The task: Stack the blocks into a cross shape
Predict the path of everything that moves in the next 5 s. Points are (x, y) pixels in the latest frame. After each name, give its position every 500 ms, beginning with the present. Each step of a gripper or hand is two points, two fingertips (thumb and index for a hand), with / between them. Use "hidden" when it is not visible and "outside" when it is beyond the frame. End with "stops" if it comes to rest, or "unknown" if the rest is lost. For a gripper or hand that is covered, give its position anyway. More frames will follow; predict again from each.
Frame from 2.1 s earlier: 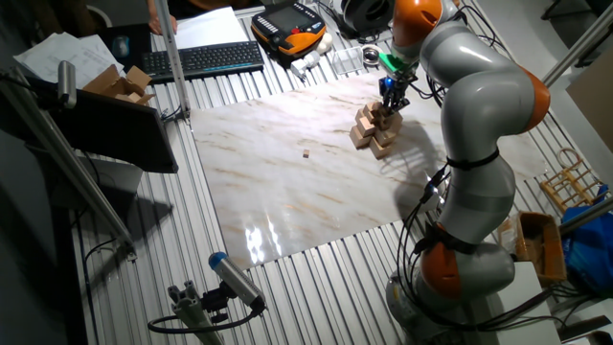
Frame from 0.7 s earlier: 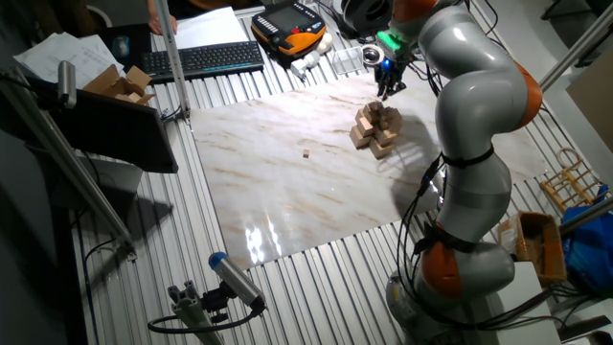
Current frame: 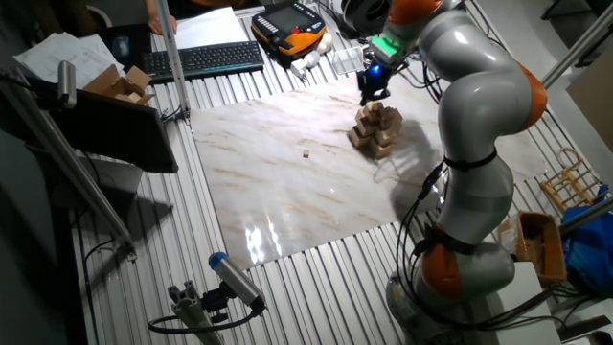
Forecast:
gripper: (361, 106)/(361, 106) (351, 114)/(351, 114) (344, 122)/(344, 122) (344, 122)/(344, 122) (344, 123)/(344, 123) (329, 128)/(330, 128) (320, 132)/(322, 133) (318, 135)/(320, 137) (318, 135)/(321, 137) (317, 137)/(319, 138) (305, 142)/(318, 144)

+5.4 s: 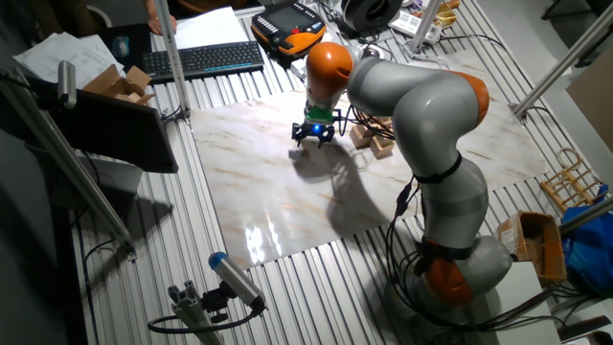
small wooden cube: (306, 153) (306, 153) (306, 153) (306, 153) (306, 153) (312, 145) (325, 133) (337, 125) (341, 123) stops
gripper: (299, 145)/(317, 147) (296, 149)/(315, 151) (297, 151)/(313, 153) (301, 152)/(309, 153) (303, 152)/(308, 153) (308, 144)/(313, 145) (322, 131)/(327, 133) (337, 122)/(342, 124) stops

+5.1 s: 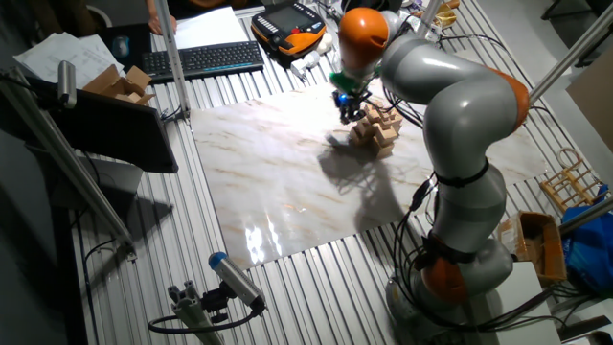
small wooden cube: (346, 122) (360, 114) (372, 110) stops
gripper: (343, 119)/(347, 122) (358, 111)/(362, 115) (370, 108)/(374, 112) stops

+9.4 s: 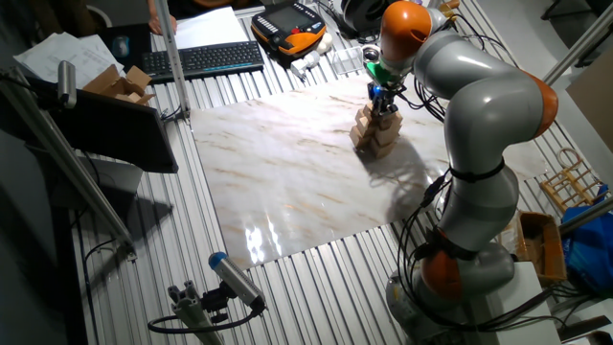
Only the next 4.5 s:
human hand: (175, 34)/(160, 34) (175, 34)/(160, 34) (175, 34)/(160, 34) (175, 34)/(160, 34) (175, 34)/(160, 34) (175, 34)/(160, 34) (175, 34)/(160, 34) (190, 31)/(178, 36) (214, 26)/(209, 39) (241, 37)/(243, 49)
gripper: (373, 112)/(376, 116) (373, 112)/(376, 116) (372, 111)/(377, 117) (368, 109)/(372, 115) (356, 109)/(361, 115) (350, 116)/(353, 119) (348, 124)/(348, 124) stops

